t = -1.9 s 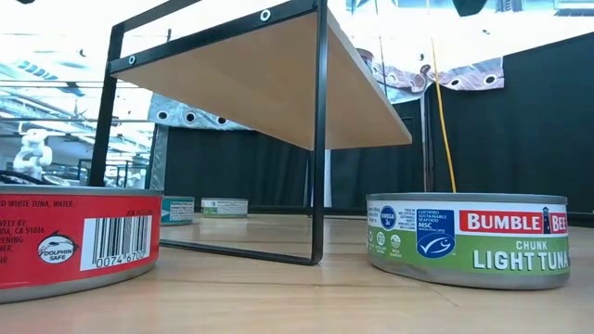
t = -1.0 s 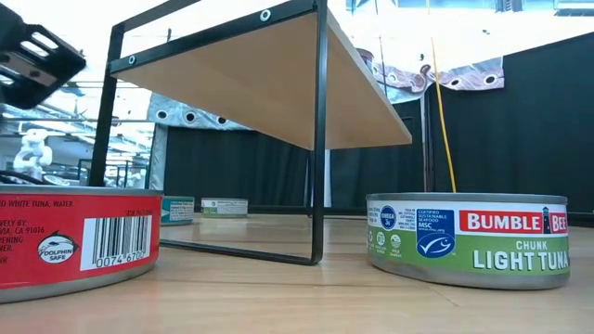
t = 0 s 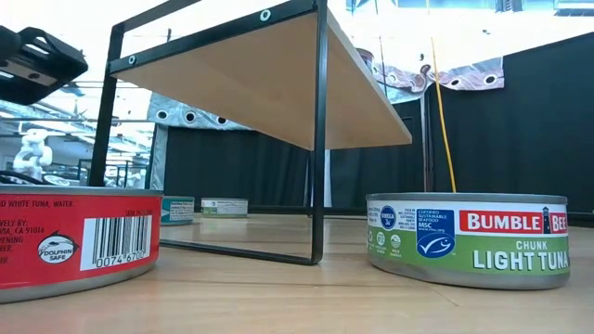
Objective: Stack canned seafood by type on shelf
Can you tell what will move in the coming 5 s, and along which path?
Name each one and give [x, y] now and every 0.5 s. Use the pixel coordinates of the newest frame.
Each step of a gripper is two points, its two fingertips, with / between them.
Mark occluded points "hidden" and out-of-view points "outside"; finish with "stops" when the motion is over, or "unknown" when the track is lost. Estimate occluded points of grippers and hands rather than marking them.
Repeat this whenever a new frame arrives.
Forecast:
red tuna can: [67, 242] [72, 242] [74, 230] [38, 173] [17, 167] [20, 168] [8, 163] [3, 161] [8, 161] [20, 160] hidden

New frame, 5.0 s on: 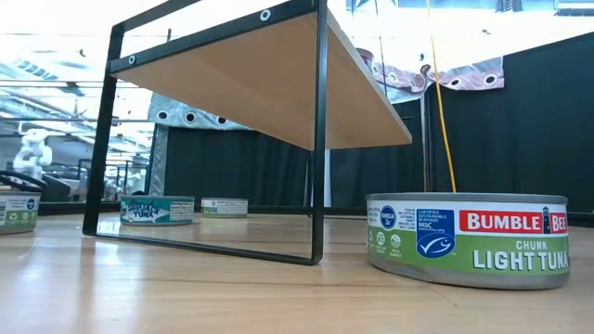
robot's left gripper: outside outside outside [334, 31]/[340, 10] [324, 53]/[331, 33] [323, 56]/[331, 33] [315, 72]/[328, 41] [314, 74]/[329, 42] [291, 64]/[304, 33] outside [215, 1]/outside
robot's right gripper: outside outside outside outside outside outside outside outside outside [400, 59]/[400, 59] [364, 92]/[364, 92]

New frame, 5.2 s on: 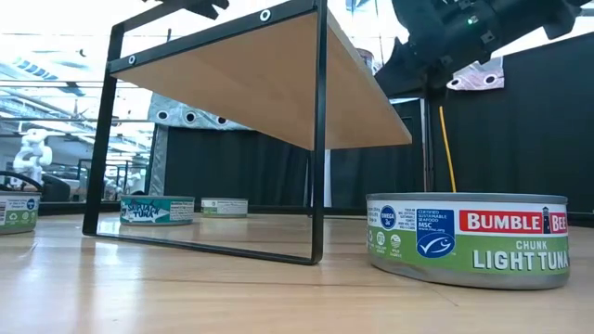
robot's left gripper: [213, 9]/outside outside outside [160, 3]/outside [128, 8]/outside [119, 3]/outside outside stops
robot's right gripper: [360, 95]/[360, 95] [391, 31]/[391, 31] outside outside outside outside outside outside outside outside outside

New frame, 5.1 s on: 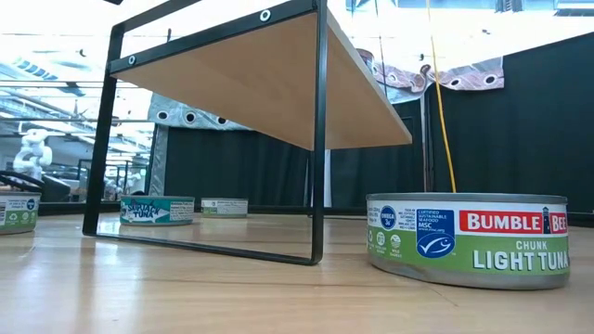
pink and teal can: hidden hidden hidden hidden hidden hidden hidden hidden hidden [340, 14] [349, 25]
robot's left gripper: outside outside outside outside outside [143, 2]/outside [143, 2]/outside outside outside outside outside
robot's right gripper: outside outside outside outside outside outside outside outside outside [335, 0]/[343, 19] [350, 3]/[356, 25]

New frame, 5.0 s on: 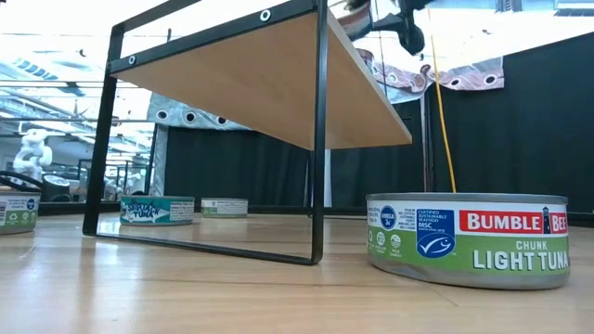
pink and teal can: [349, 25] [349, 31] [349, 36] stops
robot's right gripper: [350, 3]/[356, 25] [348, 11]/[354, 33] [350, 23]/[361, 52] [349, 23]/[363, 57] [355, 17]/[369, 49] outside outside outside outside/[512, 48] outside/[509, 57] outside/[506, 49]

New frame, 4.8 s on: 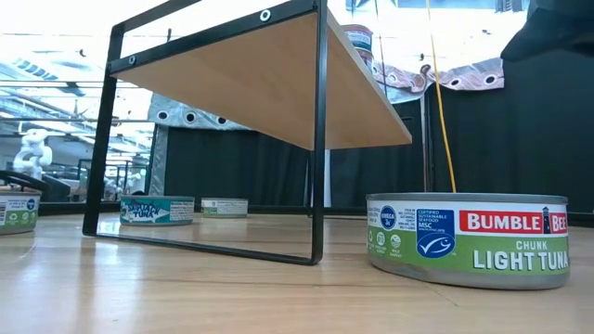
robot's left gripper: outside outside outside outside outside outside outside outside outside [1, 133]/outside outside
robot's right gripper: outside/[508, 54] outside/[502, 29] outside/[499, 22] outside/[486, 28] outside/[486, 28] outside/[489, 27] outside/[493, 27] outside/[493, 26] outside/[492, 23] stops

